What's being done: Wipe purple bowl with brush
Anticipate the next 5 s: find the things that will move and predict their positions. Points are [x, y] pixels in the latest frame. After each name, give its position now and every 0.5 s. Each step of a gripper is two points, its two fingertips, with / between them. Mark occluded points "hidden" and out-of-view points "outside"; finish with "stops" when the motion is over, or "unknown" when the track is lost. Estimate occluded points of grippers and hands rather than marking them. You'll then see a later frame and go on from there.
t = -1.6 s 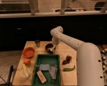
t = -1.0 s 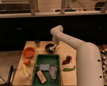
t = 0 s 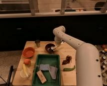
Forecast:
white dish brush: [57, 46] [55, 45] [53, 45] [51, 44] [54, 46] [56, 45] [55, 44] [52, 44] [53, 45] [54, 45] [54, 44]
robot's right gripper: [58, 47]/[57, 47] [57, 44]/[57, 44] [54, 44]/[54, 43] [52, 45]/[51, 45] [55, 47]/[54, 47] [58, 46]/[57, 45] [56, 44]/[56, 44] [53, 45]/[52, 44] [53, 46]/[53, 46] [57, 47]/[56, 46] [56, 45]/[56, 44]

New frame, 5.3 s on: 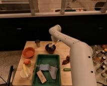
white dish brush: [54, 43] [51, 44] [52, 45] [55, 45] [55, 45] [54, 44] stops
robot's right gripper: [54, 44]/[54, 44] [52, 44]/[51, 44] [54, 47]/[54, 46] [56, 46]/[56, 45] [56, 45]/[56, 44] [55, 45]/[54, 44] [54, 45]/[54, 45] stops

